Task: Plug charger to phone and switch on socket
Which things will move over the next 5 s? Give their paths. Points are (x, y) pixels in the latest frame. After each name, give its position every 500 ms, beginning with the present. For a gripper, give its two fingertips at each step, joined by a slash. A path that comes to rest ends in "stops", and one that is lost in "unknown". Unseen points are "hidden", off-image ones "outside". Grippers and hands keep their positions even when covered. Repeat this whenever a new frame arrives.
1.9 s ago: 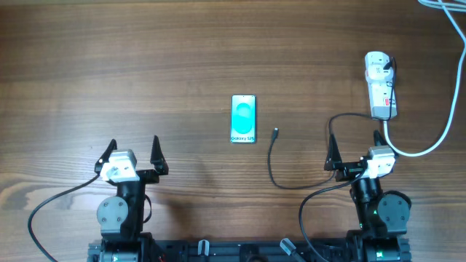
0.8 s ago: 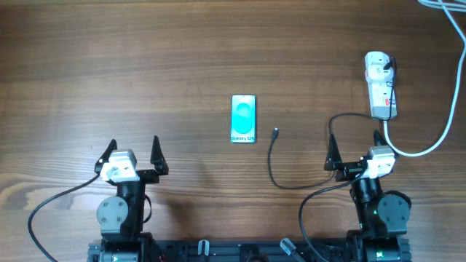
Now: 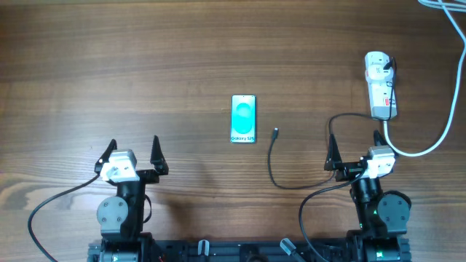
robot's left gripper: (116, 141)/(155, 138) (116, 141)/(155, 138) (146, 128)/(179, 148) (163, 102)/(186, 122) (199, 92)/(211, 93) (174, 85)/(204, 76) (189, 84)/(225, 75) (196, 98)/(236, 90) (204, 97)/(242, 90) (219, 109)/(254, 106) (224, 111)/(257, 112)

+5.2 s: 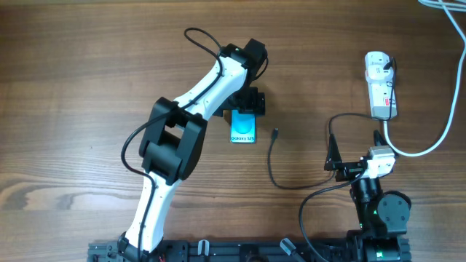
blue Galaxy S25 phone: (243, 119) (243, 119) (243, 119) (243, 119) (241, 120) (242, 109) (245, 89) (248, 68) (240, 63) stops
robot's left gripper: (224, 115)/(256, 116) (229, 117)/(261, 118) (228, 119)/(260, 120) (229, 118)/(257, 119) (231, 118)/(255, 118) (236, 123)/(260, 122) (249, 101)/(266, 84) (247, 77)/(251, 51) (239, 72)/(242, 45) stops

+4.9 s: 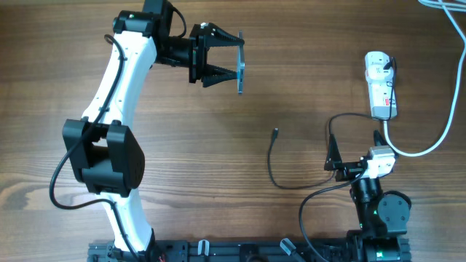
robot's right gripper: (332, 135)/(373, 131) (321, 143)/(345, 129) (296, 133)/(313, 108) (298, 118)/(316, 113) (314, 109)/(345, 113) (282, 109)/(324, 108) (222, 97)/(260, 89) (223, 77)/(255, 74) (223, 74)/(247, 71) (225, 74)/(243, 72) (234, 72)/(238, 72)

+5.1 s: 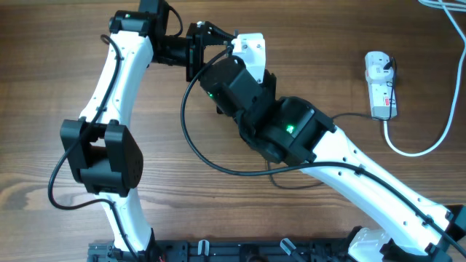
blue Galaxy S25 phone: (237, 62) (239, 64) (243, 68) (247, 71) (246, 72) (245, 65) (244, 61) (230, 69) (210, 80) (196, 87) (196, 87)
robot's left gripper: (237, 72)/(239, 43) (237, 77)/(240, 36) (238, 74)/(240, 38) (239, 63)/(240, 49) (239, 63)/(240, 49) (240, 57)/(240, 56) (239, 56)/(239, 55) (226, 61)/(226, 60) (193, 76)/(193, 75) (187, 79)/(188, 79) (187, 79)/(187, 79)
robot's right gripper: (235, 72)/(238, 72) (239, 73)/(241, 73) (248, 70)/(248, 71) (246, 70)/(247, 72) (242, 70)/(243, 72) (238, 55)/(245, 83) (269, 56)/(307, 83) (294, 108)/(334, 122) (264, 133)/(288, 137) (262, 140)/(278, 142) (267, 142)/(282, 145)

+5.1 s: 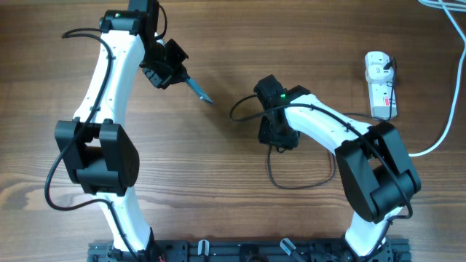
blue Galaxy S25 phone: (196, 87) (196, 87) (196, 87) (196, 87) (200, 77) (220, 57) (253, 56) (268, 64) (269, 65) stops
black charger cable: (330, 137) (330, 137) (330, 137) (330, 137) (330, 137) (324, 135) (320, 134) (320, 133) (321, 131) stops
robot's left gripper: (187, 79)/(187, 79) (187, 79)/(187, 79) (187, 79)/(187, 79) (187, 79)/(187, 79) (187, 79)/(187, 79) (219, 46)/(219, 46) (259, 54)/(259, 53) (264, 60)/(264, 60) (269, 62)/(269, 62) stops
robot's right gripper: (268, 142)/(281, 145) (271, 141)/(279, 143) (273, 141)/(279, 143) (274, 142)/(278, 144) (275, 143)/(276, 143) (264, 134)/(265, 134) (263, 133)/(264, 133) (267, 127)/(267, 127) (269, 124)/(270, 124) stops

